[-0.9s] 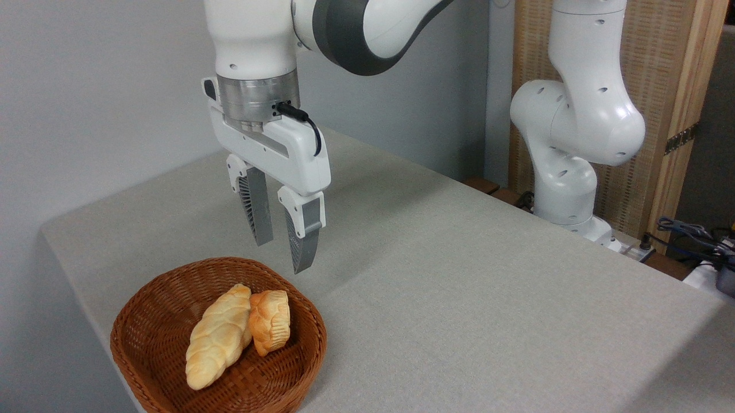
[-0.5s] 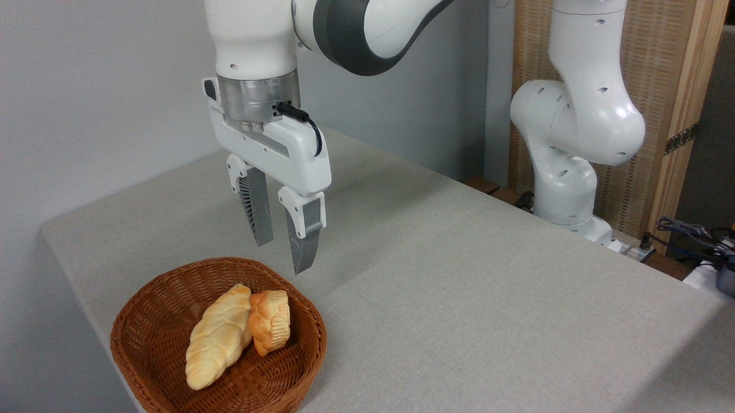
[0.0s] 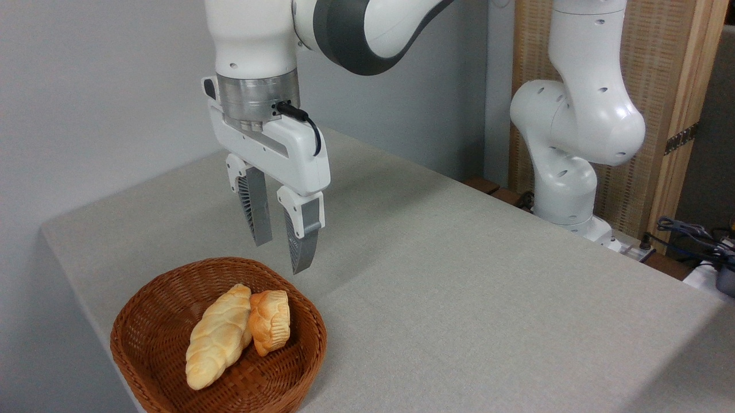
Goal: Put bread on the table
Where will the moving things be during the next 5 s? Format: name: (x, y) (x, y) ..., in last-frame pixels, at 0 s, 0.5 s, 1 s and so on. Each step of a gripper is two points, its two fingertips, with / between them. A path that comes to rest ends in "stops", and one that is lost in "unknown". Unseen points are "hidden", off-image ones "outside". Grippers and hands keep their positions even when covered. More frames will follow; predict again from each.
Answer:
muffin-shaped bread: (269, 321) (269, 321) (269, 321) (268, 321) (264, 320) (265, 322) (266, 324) (265, 325) (242, 312) (290, 283) (327, 257)
robot gripper: (263, 242)/(302, 270) (254, 249)/(287, 280) (255, 280)/(286, 311) (261, 298)/(289, 326) (259, 304)/(284, 334) (259, 305)/(283, 333) (260, 306)/(281, 333) (258, 305)/(278, 329) (235, 291)/(254, 315) (280, 265)/(301, 287) (315, 240)/(338, 261)

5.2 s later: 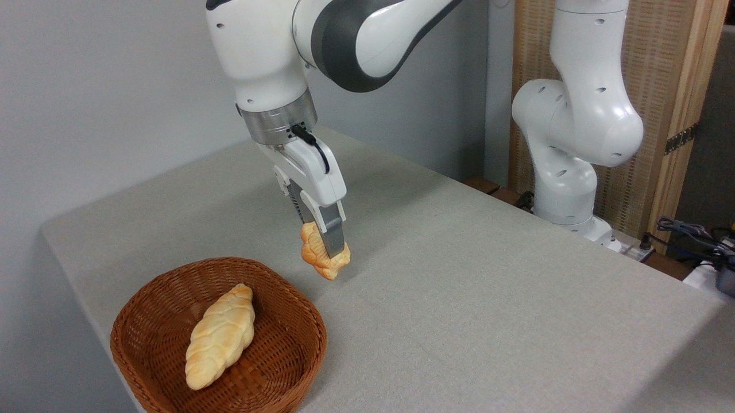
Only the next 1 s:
muffin-shaped bread: (325, 250) (331, 264) (332, 226)
robot gripper: (314, 233)/(336, 255) (316, 233)/(342, 258) (299, 232)/(326, 260)

